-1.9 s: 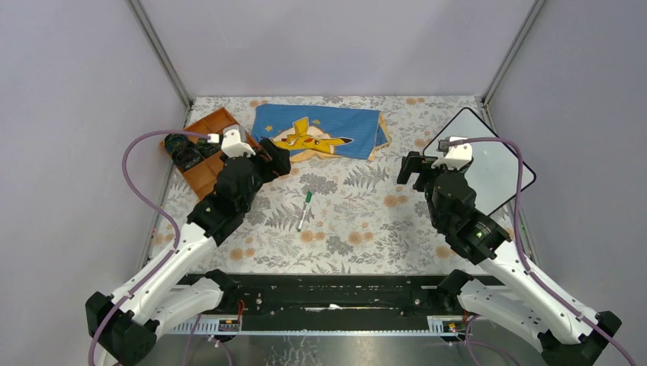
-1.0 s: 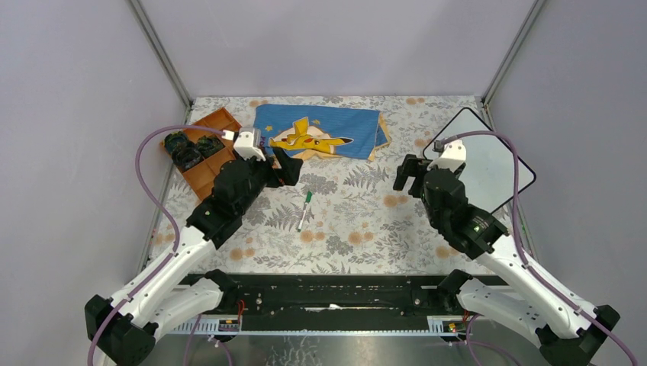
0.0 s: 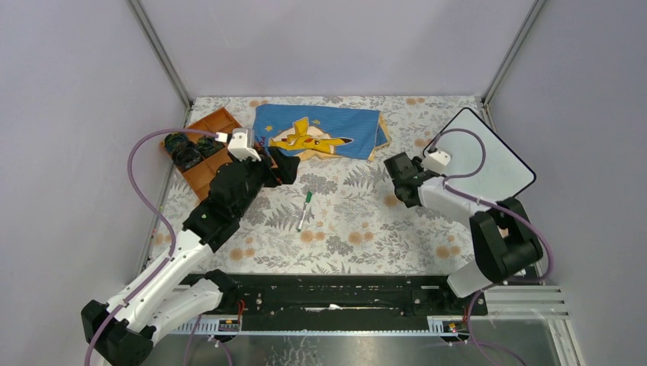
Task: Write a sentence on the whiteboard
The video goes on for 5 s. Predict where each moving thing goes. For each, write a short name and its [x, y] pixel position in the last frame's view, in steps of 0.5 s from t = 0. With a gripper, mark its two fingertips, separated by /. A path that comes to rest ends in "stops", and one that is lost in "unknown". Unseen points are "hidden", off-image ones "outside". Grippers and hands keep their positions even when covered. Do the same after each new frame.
black-framed whiteboard: [479, 164] [479, 164] [479, 164] [479, 164] [479, 164] [479, 164] [478, 162] [478, 158] [468, 160] [450, 162] [418, 164]
robot's right gripper: [417, 180]/[433, 192] [417, 167]/[430, 177] [423, 168]/[435, 177] [422, 162]/[433, 171] [422, 162]/[432, 170] [424, 164]/[432, 170] [426, 167]/[431, 170] [427, 168]/[430, 170] [421, 173]/[424, 175] [401, 182]/[404, 184] [375, 194]/[379, 194]

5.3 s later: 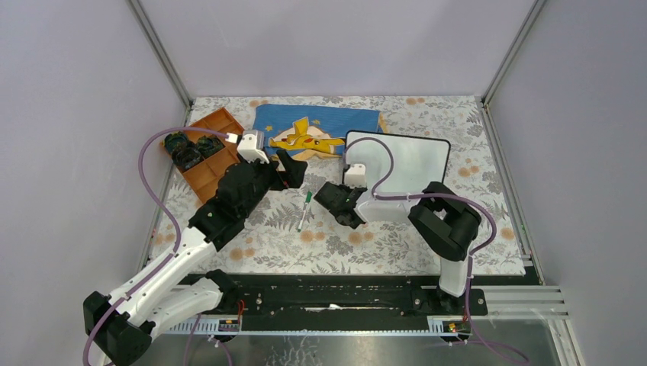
robot's right gripper: [360, 200]/[363, 200] [351, 197]/[355, 197] [352, 199]/[356, 200] [349, 202]/[365, 202] [363, 209]/[388, 210] [398, 201]/[422, 208] [401, 205]/[421, 212] [399, 207]/[413, 211] [397, 204]/[409, 206] [401, 206]/[406, 206] [401, 208]/[405, 208]

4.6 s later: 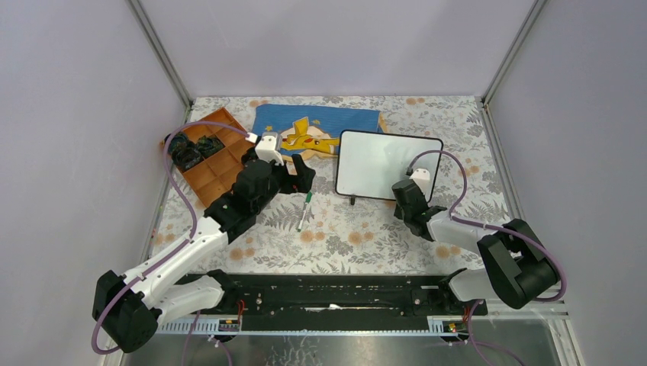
black-framed whiteboard: [389, 166] [387, 168] [375, 179] [366, 183] [362, 180] stops
robot's left gripper: [288, 169]/[315, 171] [289, 169]/[315, 171] [289, 169]/[315, 171] [289, 168]/[315, 171] [290, 169]/[316, 171] [289, 169]/[316, 171] [288, 168]/[314, 170] [282, 166]/[310, 168] [262, 179]/[290, 177] [283, 210]/[308, 212] [288, 224]/[305, 225]
robot's right gripper: [402, 206]/[405, 206] [400, 209]/[404, 209] [386, 221]/[390, 221] [383, 223]/[387, 223] [381, 216]/[384, 216] [379, 216]/[385, 215] [369, 216]/[392, 214] [376, 214]/[402, 211] [380, 197]/[405, 195] [381, 200]/[406, 197] [388, 203]/[413, 199]

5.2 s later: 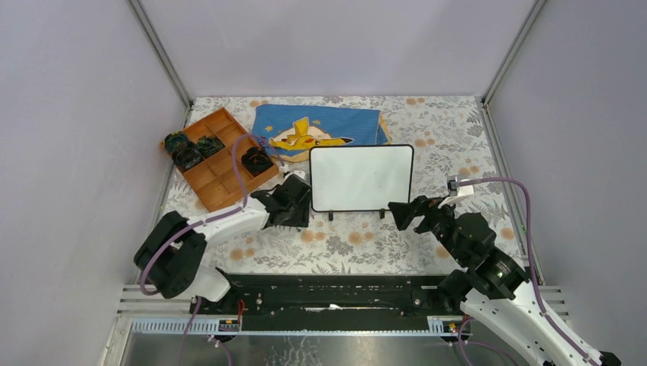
white marker pen: [304, 211] [304, 211] [294, 221] [294, 230] [293, 235] [293, 235] [293, 235] [293, 235] [291, 235] stops
robot's left gripper: [291, 221]/[306, 222] [300, 219]/[302, 219] [292, 229]/[293, 229] [290, 241]/[293, 241] [284, 235]/[298, 235] [282, 225]/[294, 225] [286, 226]/[297, 227] [287, 228]/[296, 228] [289, 228]/[294, 228] stops

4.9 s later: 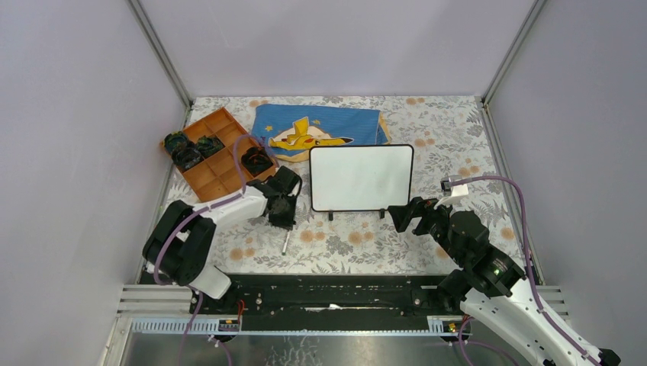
white marker pen: [288, 235] [285, 219] [294, 186] [305, 183] [309, 183] [311, 184] [318, 192] [325, 200] [327, 203] [321, 199] [318, 199]
green marker cap: hidden [287, 201] [292, 166] [300, 163] [303, 162] [304, 163] [311, 171] [318, 180] [320, 182] [314, 178] [310, 178]
robot's left gripper: [290, 227]/[291, 227] [286, 211]/[287, 211] [296, 180]/[296, 180] [309, 177]/[309, 177] [311, 176]/[311, 177] [311, 176]/[311, 176] [310, 178]/[310, 178] [303, 173]/[306, 190] [297, 165]/[302, 180] [313, 170]/[317, 182] [316, 175]/[317, 181]
robot's right gripper: [389, 207]/[414, 203] [388, 207]/[413, 204] [365, 194]/[386, 186] [336, 192]/[343, 180] [320, 191]/[323, 181] [308, 194]/[309, 187] [306, 195]/[306, 195] [323, 206]/[323, 206] [325, 211]/[325, 211] [316, 208]/[317, 208] [316, 209]/[316, 209]

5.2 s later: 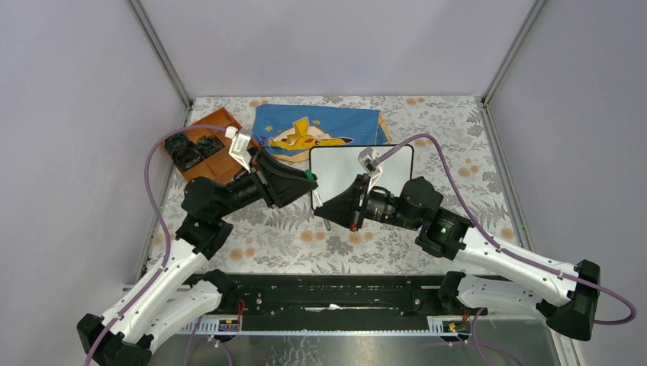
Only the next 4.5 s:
white marker pen: [318, 199] [318, 199] [317, 199] [316, 199] [319, 202] [321, 204] [325, 206] [330, 210] [366, 201] [378, 205]
green marker cap: [310, 178] [310, 178] [309, 178] [308, 178] [310, 180] [312, 182] [308, 175] [300, 162] [282, 166] hidden
robot's left gripper: [318, 177]/[319, 182] [321, 181]/[321, 182] [320, 182]/[320, 182] [319, 182]/[319, 182] [319, 182]/[319, 182] [320, 183]/[320, 183] [322, 185]/[322, 185] [308, 162]/[308, 162] [290, 173]/[290, 173] [287, 215]/[287, 215]
robot's right gripper: [316, 209]/[316, 209] [316, 209]/[316, 209] [312, 209]/[319, 198] [308, 199]/[310, 195] [312, 201]/[312, 200] [313, 202]/[313, 201] [317, 204]/[317, 204] [324, 211]/[324, 211] [363, 200]/[363, 200] [372, 206]/[373, 206]

